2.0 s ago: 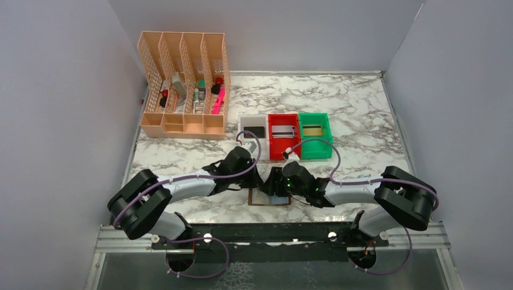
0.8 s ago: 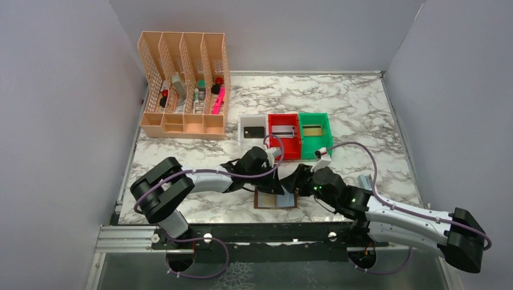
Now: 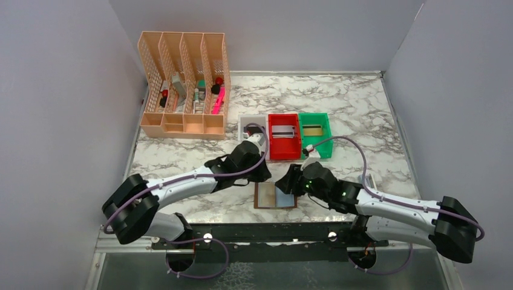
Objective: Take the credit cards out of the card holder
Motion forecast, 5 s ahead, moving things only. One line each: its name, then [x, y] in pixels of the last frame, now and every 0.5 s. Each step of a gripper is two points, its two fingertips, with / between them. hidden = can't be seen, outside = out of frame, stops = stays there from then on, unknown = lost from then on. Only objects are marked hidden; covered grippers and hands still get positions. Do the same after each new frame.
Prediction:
robot's left gripper: [269, 174]/[270, 174] [228, 171]/[238, 168] [228, 171]/[239, 168] [230, 171]/[241, 168] [232, 172]/[242, 169] [235, 172]/[245, 169] stops
robot's right gripper: [276, 183]/[284, 183] [257, 189]/[273, 186] [260, 192]/[277, 189] [258, 193]/[274, 191] [259, 193]/[273, 191] [257, 194]/[273, 192] [256, 192]/[273, 190] [258, 193]/[271, 191] [256, 192]/[270, 191] stops

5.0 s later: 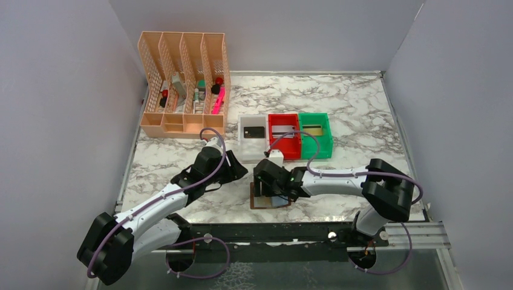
robot's left gripper: [237, 173]/[247, 170] [237, 173]/[247, 170] [237, 173]/[247, 170] [239, 174]/[249, 171] [245, 176]/[253, 174] [253, 178]/[253, 178] [264, 177]/[264, 177] [257, 179]/[258, 179] [260, 185]/[260, 185] [267, 185]/[267, 185] [274, 192]/[274, 192]
robot's right gripper: [255, 190]/[270, 189] [256, 191]/[269, 188] [256, 190]/[268, 189] [254, 189]/[266, 189] [254, 189]/[266, 189] [254, 189]/[265, 189] [255, 188]/[266, 189] [256, 189]/[267, 189] [256, 189]/[267, 190] [257, 192]/[272, 192] [267, 193]/[282, 192]

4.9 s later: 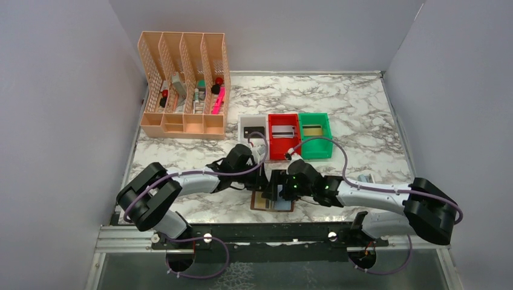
robot's right gripper: [263, 194]/[278, 193] [280, 186]/[287, 186] [282, 195]/[289, 195] [283, 196]/[286, 196] [282, 196]/[285, 196] [282, 196]/[285, 196] [284, 194]/[287, 194] [279, 197]/[282, 197] [280, 195]/[283, 196] [281, 195]/[284, 195] [273, 191]/[278, 191]

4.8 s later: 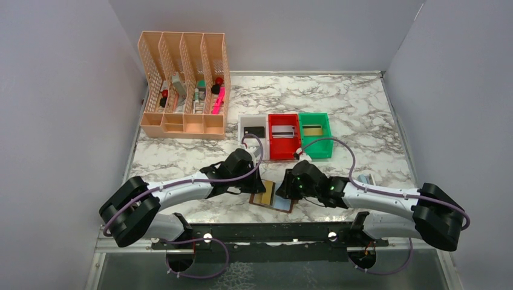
gold credit card with black stripe: [268, 193] [268, 193] [269, 193] [269, 192] [261, 179] [247, 174] [245, 175] [245, 174] [245, 172] [249, 166] [257, 167]
robot's left gripper: [266, 190]/[266, 190] [267, 190]/[268, 190] [270, 191]/[271, 191] [270, 194]/[270, 194] [261, 180]/[261, 180] [248, 175]/[248, 175] [247, 177]/[247, 177] [247, 175]/[247, 175] [246, 174]/[246, 174] [245, 169]/[245, 169] [259, 168]/[259, 168]
robot's right gripper: [277, 192]/[281, 192] [273, 194]/[277, 194] [274, 195]/[277, 195] [274, 195]/[278, 195] [275, 190]/[280, 190] [265, 191]/[269, 191] [273, 196]/[277, 195] [268, 189]/[272, 188] [261, 188]/[265, 185] [276, 164]/[286, 161] [276, 167]/[285, 165]

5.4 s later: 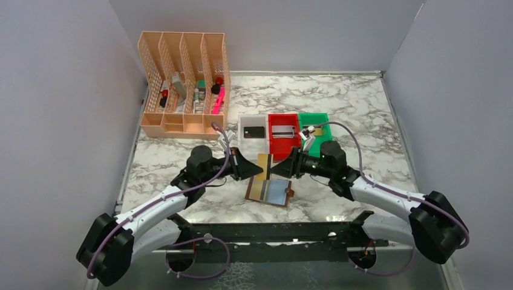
gold credit card with black stripe: [264, 167] [267, 169] [269, 168] [284, 153] [309, 130] hidden hidden hidden hidden hidden hidden
robot's left gripper: [263, 169]/[263, 169] [265, 171]/[265, 171] [264, 172]/[266, 173] [255, 171]/[265, 173] [231, 160]/[251, 162] [212, 154]/[235, 157] stops
robot's right gripper: [270, 170]/[274, 169] [271, 170]/[271, 170] [272, 171]/[272, 171] [287, 152]/[287, 152] [311, 129]/[311, 129] [315, 124]/[315, 124] [312, 122]/[312, 122] [315, 123]/[315, 123] [313, 125]/[313, 125] stops

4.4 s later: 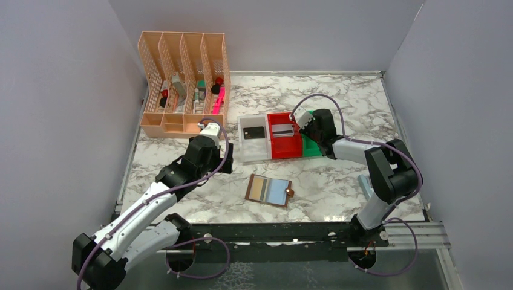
robot's right gripper: [311, 127]/[312, 125] [312, 129]/[314, 125] [316, 124]/[319, 121] [313, 134]/[313, 134] [309, 136]/[309, 136] [308, 132]/[309, 132] [311, 142]/[313, 142] [314, 136]/[317, 136] [276, 167]/[279, 166] [262, 193]/[265, 192] [268, 190]/[269, 189]

